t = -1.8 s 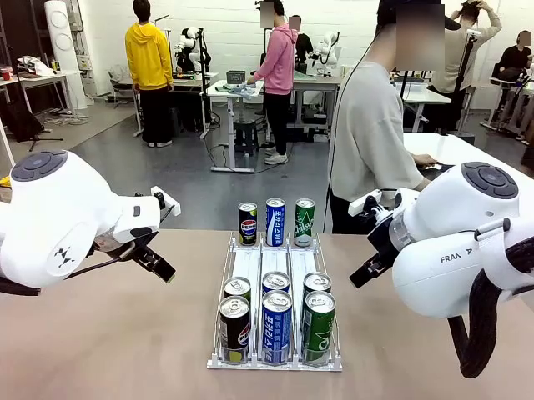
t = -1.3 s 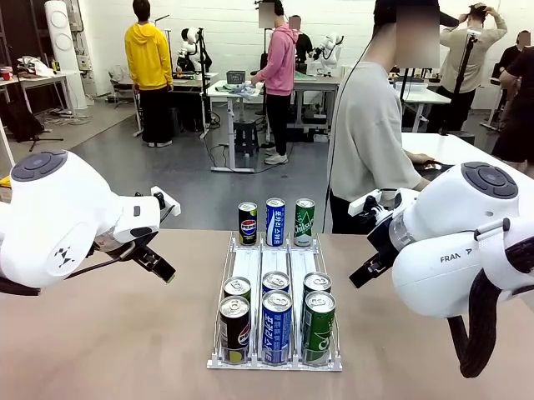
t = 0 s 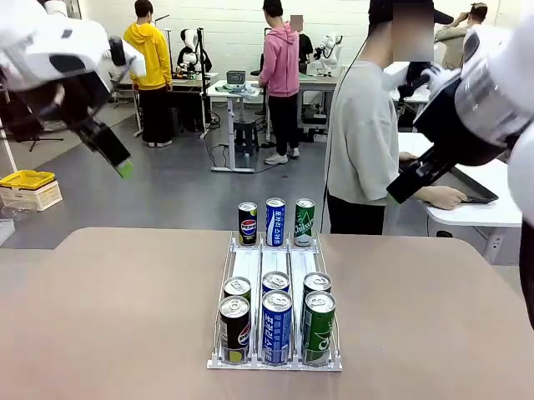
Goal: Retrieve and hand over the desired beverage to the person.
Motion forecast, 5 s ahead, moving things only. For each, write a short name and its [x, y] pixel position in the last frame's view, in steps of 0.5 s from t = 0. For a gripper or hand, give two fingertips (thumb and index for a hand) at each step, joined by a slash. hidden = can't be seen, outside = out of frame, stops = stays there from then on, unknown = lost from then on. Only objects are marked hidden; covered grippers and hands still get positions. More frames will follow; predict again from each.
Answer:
black serving tray: [448, 181] [438, 173] [427, 170] [414, 171] [375, 169] [321, 164] [294, 163] [284, 163] [278, 162] [267, 162] [268, 164]
hand on the left: [466, 197]/[460, 203] [449, 185]/[442, 191] [413, 172]/[416, 181] [379, 167]/[379, 177] [326, 157]/[327, 169] [270, 149]/[269, 159] [244, 144]/[243, 154] [231, 143]/[231, 153] [220, 143]/[222, 154] [205, 145]/[208, 156] [205, 148]/[208, 158]
hand on the right: [410, 158]/[420, 160] [409, 150]/[418, 152] [422, 148]/[431, 151] [427, 153]/[434, 156] [405, 157]/[410, 162] [363, 154]/[367, 162] [348, 155]/[350, 166] [346, 155]/[346, 166] [343, 151]/[342, 163] [330, 148]/[329, 160] [330, 150]/[330, 162]
robot's left gripper: [127, 172]/[100, 148] [126, 165]/[98, 141] [95, 142]/[82, 139] [21, 107]/[13, 117] outside stops
robot's right gripper: [435, 167]/[394, 196] [437, 162]/[395, 191] [484, 151]/[451, 163] outside outside stops

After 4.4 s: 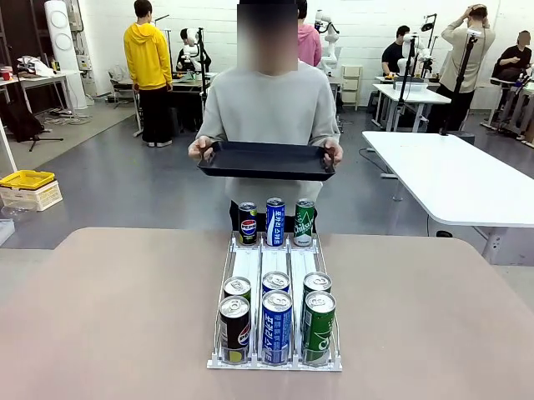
black Pepsi can: [248, 223] [248, 223] [248, 223] [248, 223] [248, 223] [247, 223] [248, 213] [252, 167] [254, 126] [252, 129] [248, 171]
black serving tray: [267, 161] [268, 164] [270, 162] [279, 159] [280, 161] [280, 163] [280, 165] [281, 167] stops
hand on the left: [205, 144]/[208, 155] [204, 148]/[208, 158] [209, 148]/[211, 157] [220, 148]/[222, 157] [234, 168]/[228, 175] [248, 188]/[234, 193] [260, 194]/[239, 198] [266, 145]/[242, 151] [269, 102]/[242, 108] [267, 104]/[239, 112] [262, 148]/[237, 154]
hand on the right: [330, 148]/[329, 160] [330, 150]/[330, 162] [330, 148]/[331, 161] [335, 149]/[337, 161] [334, 151]/[336, 163] [333, 153]/[335, 165] [332, 155]/[335, 167] stops
robot's left gripper: outside outside outside outside outside outside outside outside outside outside [103, 165]/[81, 155]

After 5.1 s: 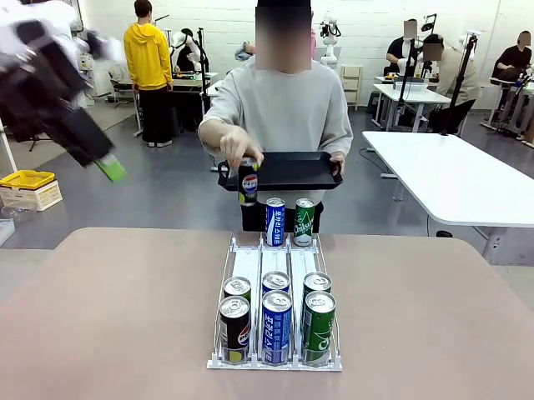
black Pepsi can: [248, 182] [250, 221] [248, 223] [248, 223] [248, 223] [248, 223] hidden [248, 223] stops
black serving tray: [280, 171] [279, 172] [278, 173] [273, 174] [269, 175] [270, 174] [273, 171] stops
hand on the left: [261, 159]/[236, 165] [263, 201]/[241, 207] [262, 202]/[237, 209] [214, 170]/[204, 184] [209, 169]/[206, 178] outside outside outside outside outside outside
robot's left gripper: [126, 185]/[97, 172] [185, 250]/[132, 242] [194, 256]/[139, 252] [194, 255]/[139, 251] [205, 271]/[150, 265] [248, 310]/[190, 303] [259, 308]/[206, 302] [255, 303]/[204, 297] [255, 305]/[204, 298] [256, 304]/[207, 300] [253, 306]/[205, 304]

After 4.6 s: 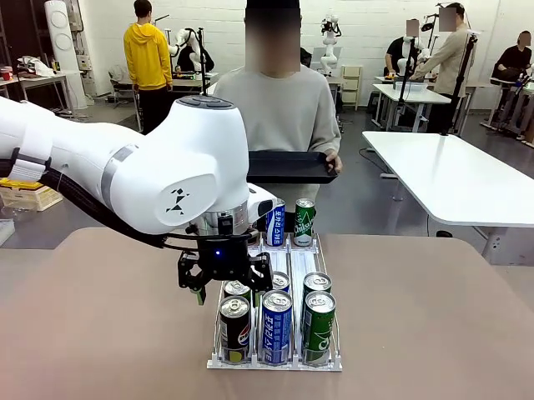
black Pepsi can: [234, 330] [234, 330] [234, 330] [234, 330] [234, 330] [233, 330] [233, 328] [222, 285] [215, 232] [231, 178] [230, 181]
black Pepsi can: [237, 308] [237, 308] [237, 308] [237, 308] [237, 308] [237, 308] [236, 308] [235, 319] [234, 330] stops
black serving tray: [274, 167] [274, 167] [273, 168] [273, 168] [273, 168] [274, 168] [273, 169] [271, 167] [270, 163] [270, 155] [271, 180]
hand on the left: outside outside outside outside outside outside outside outside outside [199, 148]/[200, 158] [189, 164]/[195, 179]
hand on the right: [328, 158]/[332, 168] [329, 158]/[333, 168] [330, 159]/[333, 169] [330, 159]/[333, 170] [330, 159]/[333, 170] [330, 158]/[333, 169] [329, 159]/[332, 170] [329, 157]/[331, 167] [331, 153]/[332, 163] [340, 146]/[337, 156] [349, 162]/[348, 182]
robot's left gripper: [254, 303]/[206, 301] [254, 307]/[206, 305] [256, 306]/[208, 304] [256, 307]/[208, 306] [238, 311]/[228, 311] [235, 318]/[232, 318] [248, 317]/[218, 316] [240, 282]/[208, 281] [232, 206]/[196, 205] [247, 162]/[214, 161] [247, 164]/[214, 164]

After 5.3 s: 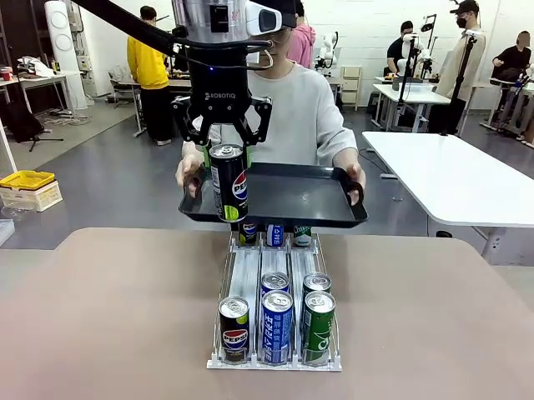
black Pepsi can: [229, 183] [229, 183] [229, 184] [235, 168] [233, 177] [232, 189] [234, 193] [234, 198] [234, 190] [234, 182] [234, 174]
black serving tray: [272, 195] [270, 203] [271, 205] [271, 205] [272, 206] [273, 205] [273, 205] [272, 207] [271, 199] [271, 192] [270, 184]
hand on the left: [183, 173]/[192, 191] [180, 178]/[189, 202] [181, 180]/[189, 205] [180, 180]/[189, 205] [182, 180]/[190, 204] [184, 180]/[191, 203] [184, 182]/[191, 203] [184, 185]/[191, 207] [186, 179]/[192, 199] [187, 173]/[193, 191] [188, 167]/[194, 183]
hand on the right: [355, 172]/[354, 198] [354, 178]/[353, 205] [355, 179]/[354, 207] [355, 179]/[354, 207] [357, 180]/[356, 207] [357, 181]/[358, 207] [356, 181]/[357, 206] [353, 184]/[355, 209] [352, 178]/[353, 201] [351, 173]/[351, 193] [350, 167]/[350, 185]
robot's left gripper: [246, 165]/[213, 164] [246, 165]/[213, 164] [247, 165]/[214, 164] [253, 140]/[224, 139] [244, 167]/[218, 165] [246, 176]/[221, 174] [247, 179]/[222, 177] [253, 178]/[217, 176] [257, 176]/[215, 174] [255, 173]/[212, 171] [236, 135]/[185, 132]

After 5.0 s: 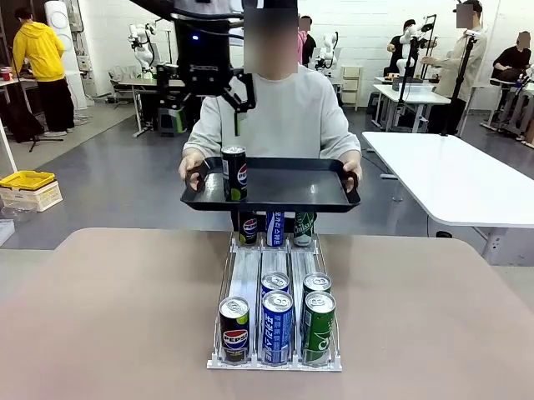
black Pepsi can: [234, 174] [238, 151] [240, 148] [246, 160] [248, 164] stops
black serving tray: [270, 184] [272, 163] [269, 159] [272, 170] [273, 173] stops
hand on the left: [188, 167]/[194, 183] [202, 147]/[206, 158] [206, 145]/[209, 155] [213, 160]/[211, 171] [215, 164]/[212, 176] [215, 165]/[212, 177] [216, 165]/[213, 178] [216, 164]/[210, 176] [240, 161]/[230, 172] [273, 178]/[256, 185] [290, 198]/[267, 201]
hand on the right: [350, 167]/[350, 185] [337, 152]/[339, 163] [331, 150]/[331, 161] [330, 160]/[330, 171] [329, 164]/[330, 174] stops
robot's left gripper: [236, 135]/[185, 132] [189, 198]/[137, 191] [182, 206]/[130, 199] [182, 206]/[130, 198] [181, 204]/[130, 197] [69, 158]/[50, 155] [20, 149]/[11, 155] [16, 132]/[6, 138] [8, 130]/outside stops

